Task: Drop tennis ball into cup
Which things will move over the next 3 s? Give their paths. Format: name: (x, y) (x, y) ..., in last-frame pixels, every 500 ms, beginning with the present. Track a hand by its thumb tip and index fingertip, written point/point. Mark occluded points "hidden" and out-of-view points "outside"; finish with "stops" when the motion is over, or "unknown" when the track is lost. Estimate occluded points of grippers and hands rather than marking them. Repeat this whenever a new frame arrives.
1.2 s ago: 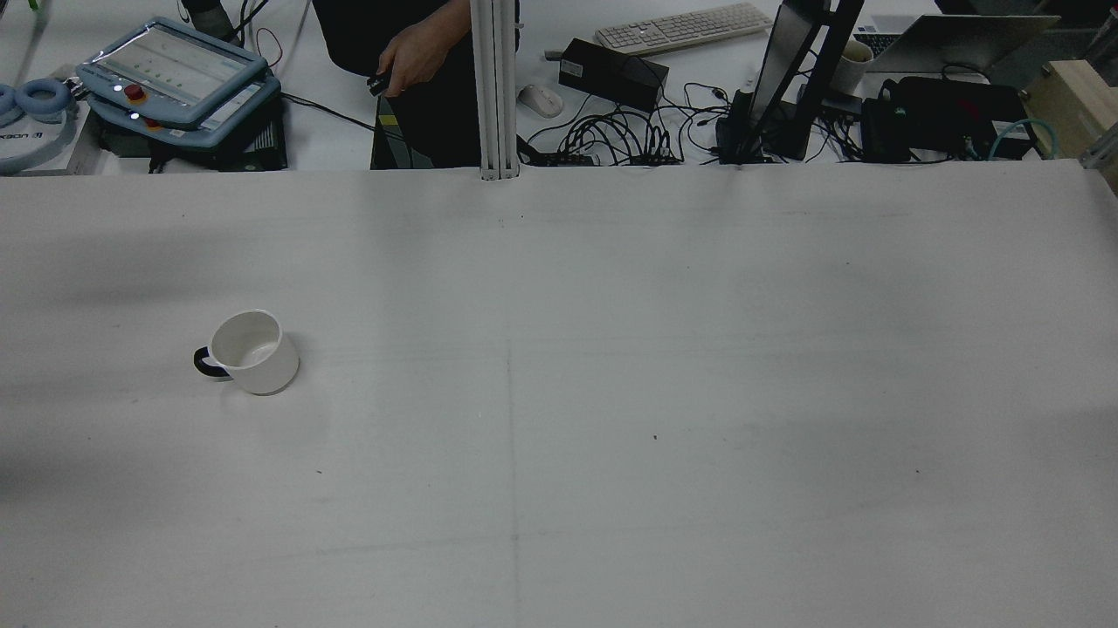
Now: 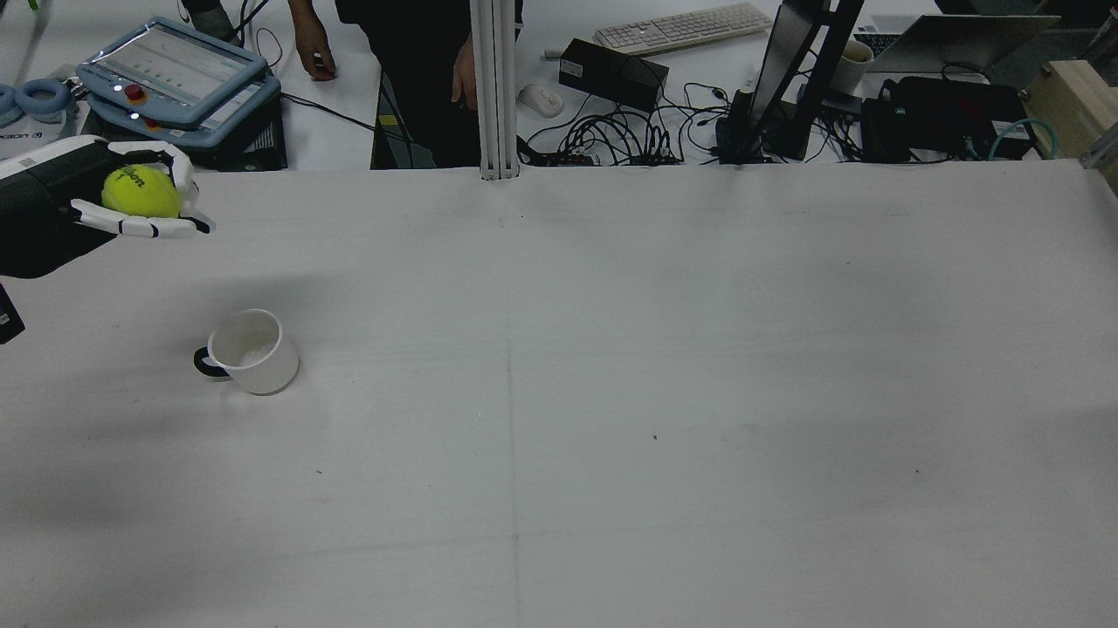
yellow tennis ball: (142, 195) (153, 229) (158, 261) (162, 273) (253, 349) stops
five-fingered robot hand: (194, 229)/(190, 204) (203, 261)/(198, 235) (206, 291)/(202, 264) (200, 278)/(216, 265) (187, 284)/(211, 206) outside outside

